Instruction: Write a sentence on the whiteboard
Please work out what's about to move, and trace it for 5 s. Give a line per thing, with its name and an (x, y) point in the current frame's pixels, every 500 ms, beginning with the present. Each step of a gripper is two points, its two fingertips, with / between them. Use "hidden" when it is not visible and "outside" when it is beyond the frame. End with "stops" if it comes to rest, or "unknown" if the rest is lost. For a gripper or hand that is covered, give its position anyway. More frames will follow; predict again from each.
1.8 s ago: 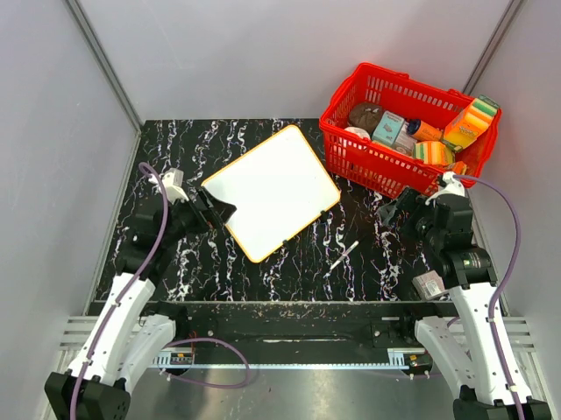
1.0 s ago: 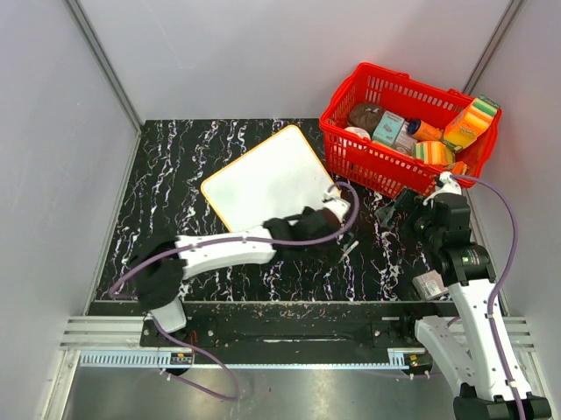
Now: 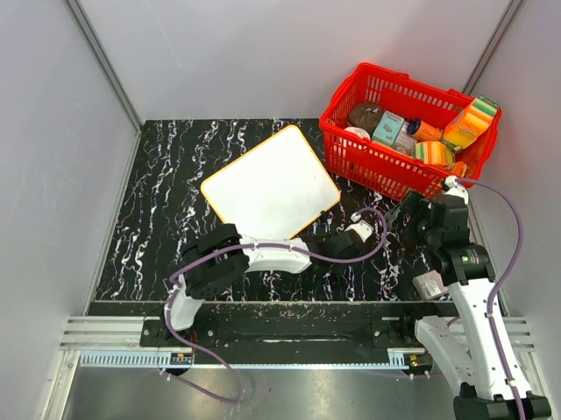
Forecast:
white and black marker: hidden hidden (281, 197) (284, 208) (288, 209) (296, 207) (304, 205) (306, 213) (309, 220) (328, 220) (350, 222)
robot's left gripper: (341, 261)/(341, 261) (321, 242)/(321, 242) (276, 207)/(276, 207) (274, 223)/(274, 223) (277, 222)/(277, 222) (274, 217)/(288, 229) (294, 220)/(294, 220) (291, 230)/(291, 230) (290, 234)/(290, 234) (277, 224)/(291, 237) (278, 252)/(302, 255)
robot's right gripper: (388, 215)/(415, 229) (382, 212)/(409, 224) (332, 211)/(349, 212) (284, 201)/(294, 201) (285, 205)/(287, 204) (293, 206)/(293, 206) (302, 201)/(302, 201) (296, 212)/(303, 210) (298, 218)/(298, 218) (316, 215)/(316, 215) (351, 217)/(352, 217)

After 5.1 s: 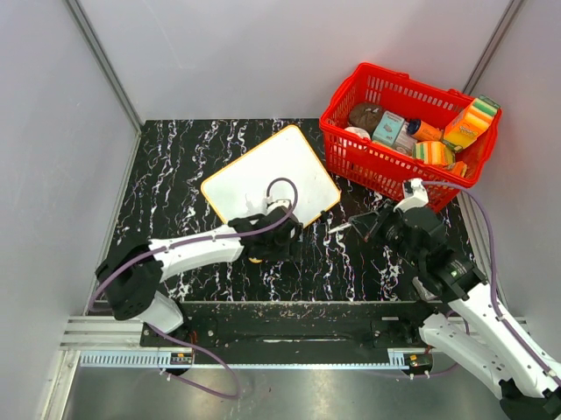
yellow-framed whiteboard: (272, 192) (272, 192) (271, 192) (268, 187) (268, 184) (275, 193) (286, 215) (290, 224) stops
robot's left gripper: (276, 256)/(301, 256) (278, 256)/(298, 252) (284, 249)/(296, 246) (270, 244)/(281, 241) (260, 240)/(262, 239) (263, 250)/(266, 249) (272, 276)/(275, 276) (269, 292)/(293, 293) (273, 280)/(304, 286) (261, 228)/(288, 227) (221, 208)/(245, 202)

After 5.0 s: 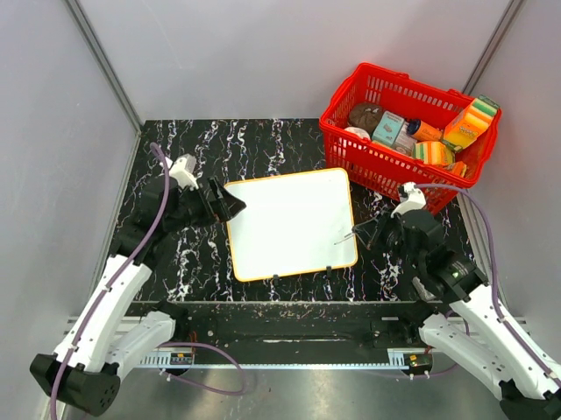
white and black marker: (360, 231) (362, 236) (345, 224) (332, 217) (325, 213) (321, 212) (317, 211) (314, 209) (306, 201) (289, 193) (276, 192)
robot's left gripper: (221, 209)/(244, 204) (221, 226)/(243, 223) (217, 220)/(240, 218) (211, 215)/(236, 211) (197, 220)/(220, 211) (216, 207)/(233, 205) (228, 202)/(241, 203) (235, 202)/(238, 203) (237, 211)/(238, 211) (237, 214)/(238, 214) (236, 219)/(238, 220)
robot's right gripper: (356, 228)/(357, 228) (360, 232)/(360, 232) (341, 222)/(341, 222) (327, 215)/(328, 215) (319, 211)/(320, 211) (316, 210)/(317, 210) (313, 210)/(314, 210) (309, 208)/(310, 208) (304, 198)/(304, 197) (282, 192)/(283, 192) (266, 193)/(267, 193)

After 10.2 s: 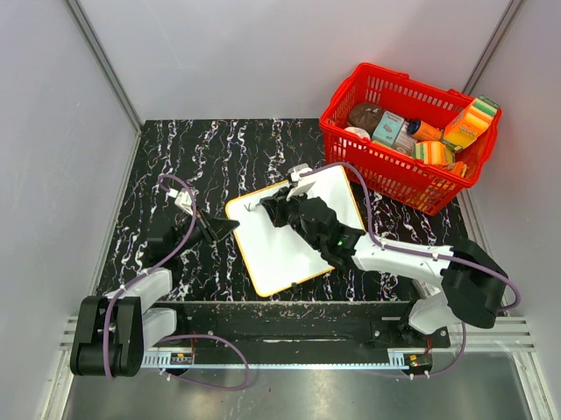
white and black marker: (271, 199) (274, 202) (276, 204) (277, 201) (276, 198) (277, 200) (278, 202) (280, 199) (277, 195) (281, 194) (286, 192)
robot's right gripper: (265, 199)/(265, 198) (267, 202)/(268, 201) (269, 206)/(270, 206) (273, 200)/(274, 200) (270, 199)/(270, 198) (269, 200)/(270, 200) (272, 203)/(273, 203) (274, 200)/(275, 199) (271, 197)/(272, 196) (275, 194)/(276, 194) (281, 193)/(282, 192)

